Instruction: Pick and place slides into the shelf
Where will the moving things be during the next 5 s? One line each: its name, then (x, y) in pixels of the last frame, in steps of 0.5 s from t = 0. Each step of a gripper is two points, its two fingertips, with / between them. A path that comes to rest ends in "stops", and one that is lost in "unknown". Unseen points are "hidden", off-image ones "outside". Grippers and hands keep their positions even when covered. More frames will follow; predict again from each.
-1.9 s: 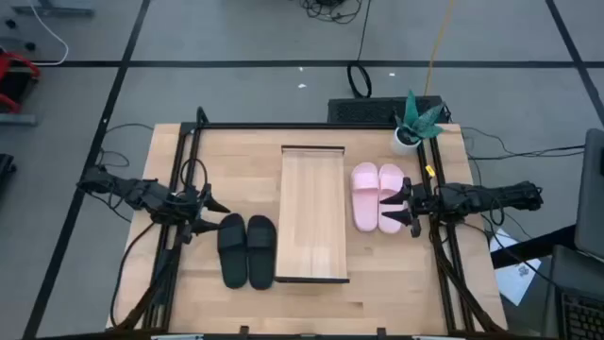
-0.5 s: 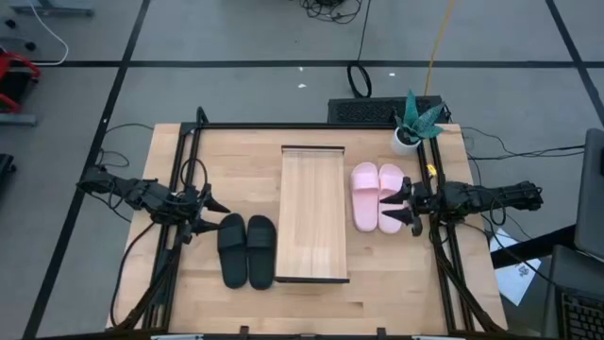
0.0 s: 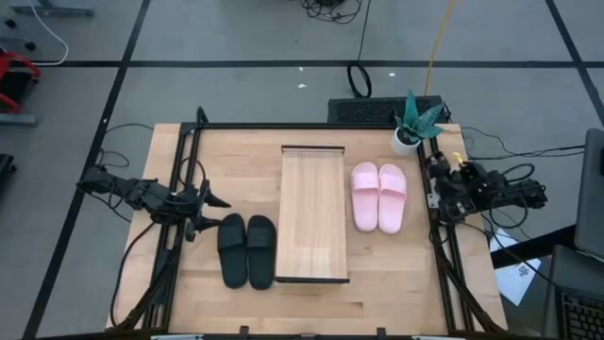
robot's left gripper: (230, 207)/(226, 223) (227, 194)/(221, 206) (219, 206)/(206, 214) (216, 235)/(217, 248) (221, 241)/(223, 258) (226, 239)/(230, 255) (228, 239)/(232, 255) (225, 244)/(230, 260) (217, 223)/(222, 239) (223, 224)/(225, 236) (226, 223)/(227, 233)
robot's right gripper: (439, 177)/(432, 165) (432, 177)/(427, 163) (432, 176)/(427, 163) (434, 175)/(429, 162) (434, 175)/(429, 162) (434, 175)/(429, 162) (433, 173)/(428, 160) (431, 168)/(426, 156) stops

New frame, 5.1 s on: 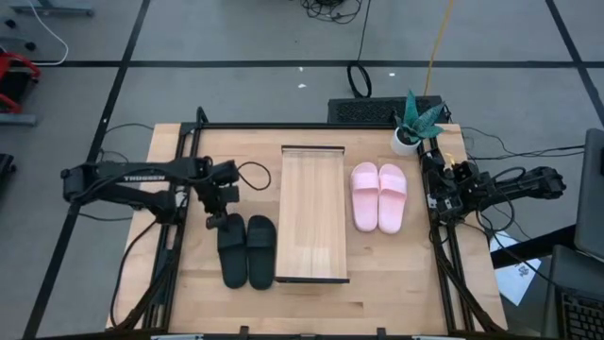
black slide sandal: (232, 250) (232, 250) (232, 251) (232, 251) (231, 252) (220, 238) (215, 196) (219, 153) (289, 173) (305, 222) (310, 233)
robot's left gripper: (227, 222)/(227, 232) (227, 227)/(227, 235) (228, 226)/(228, 235) (229, 233)/(228, 241) (228, 235)/(228, 238) (218, 224)/(218, 224) (206, 193)/(206, 193) (205, 148)/(205, 148) (270, 170)/(270, 170) (292, 222)/(292, 222) (295, 239)/(295, 239)
robot's right gripper: (428, 169)/(423, 157) (428, 169)/(424, 157) (428, 169)/(423, 157) (428, 169)/(423, 157) (428, 169)/(423, 157) (428, 169)/(424, 157) (428, 169)/(424, 157) (435, 166)/(429, 155) (448, 144)/(446, 135) stops

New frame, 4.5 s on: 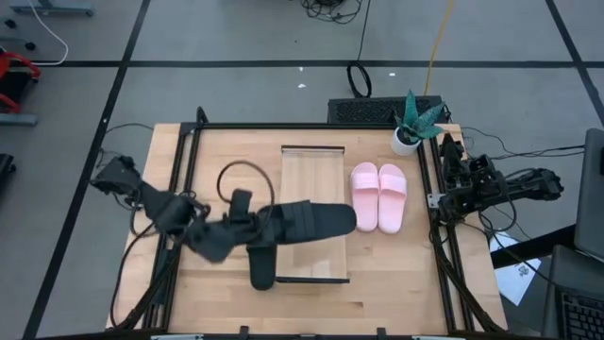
black slide sandal: (305, 222) (310, 233) (316, 244) (320, 249) (320, 257) (316, 260) stops
robot's left gripper: (292, 222)/(292, 222) (295, 239)/(295, 239) (307, 245)/(307, 245) (306, 247)/(306, 247) (304, 258)/(304, 258) (302, 260)/(302, 260) (300, 257)/(300, 257) (300, 257)/(300, 257) (298, 259)/(298, 259) stops

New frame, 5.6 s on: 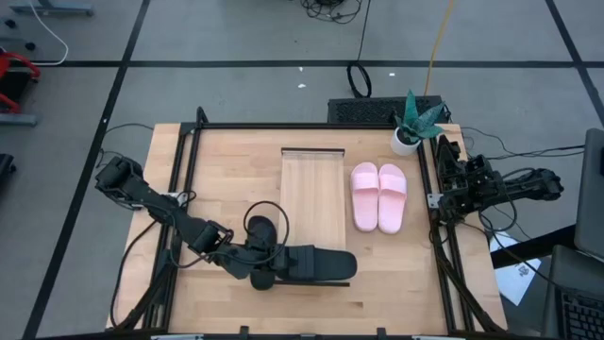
robot's left gripper: (295, 264)/(296, 264) (294, 264)/(298, 263) (287, 258)/(291, 257) (279, 250)/(283, 250) (267, 239)/(273, 239) (267, 239)/(273, 239) (270, 241)/(276, 241) (272, 245)/(278, 245) (271, 248)/(277, 248) (273, 248)/(274, 249) (276, 252)/(276, 252)

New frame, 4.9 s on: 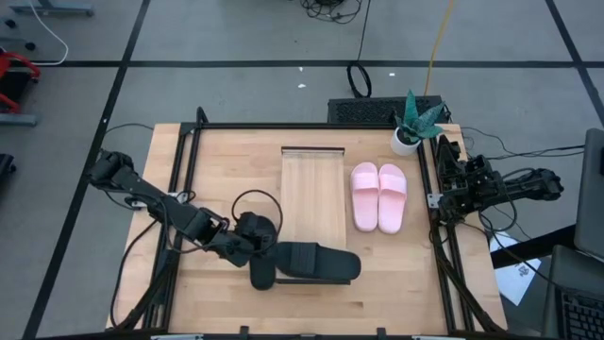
robot's left gripper: (276, 251)/(276, 251) (272, 256)/(273, 256) (271, 255)/(272, 255) (270, 256)/(271, 256) (270, 257)/(272, 257) (266, 260)/(270, 260) (264, 257)/(270, 257) (239, 250)/(246, 251) (232, 236)/(238, 241) (232, 213)/(237, 217) (243, 222)/(245, 226)

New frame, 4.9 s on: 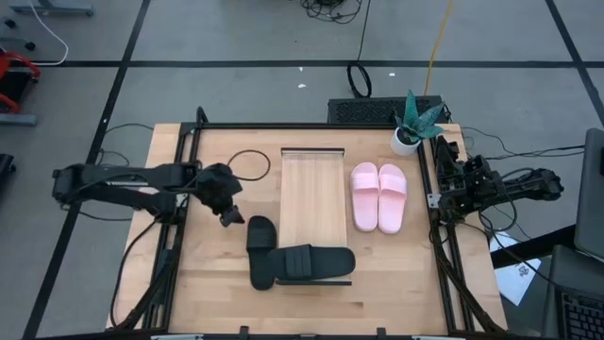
robot's left gripper: (241, 219)/(244, 223) (247, 220)/(248, 224) (251, 218)/(252, 222) (251, 221)/(252, 225) (251, 224)/(251, 228) (252, 229)/(252, 233) (253, 233)/(253, 236) (253, 229)/(254, 233) (252, 233)/(252, 237) (250, 237)/(250, 241) (250, 239)/(250, 243)

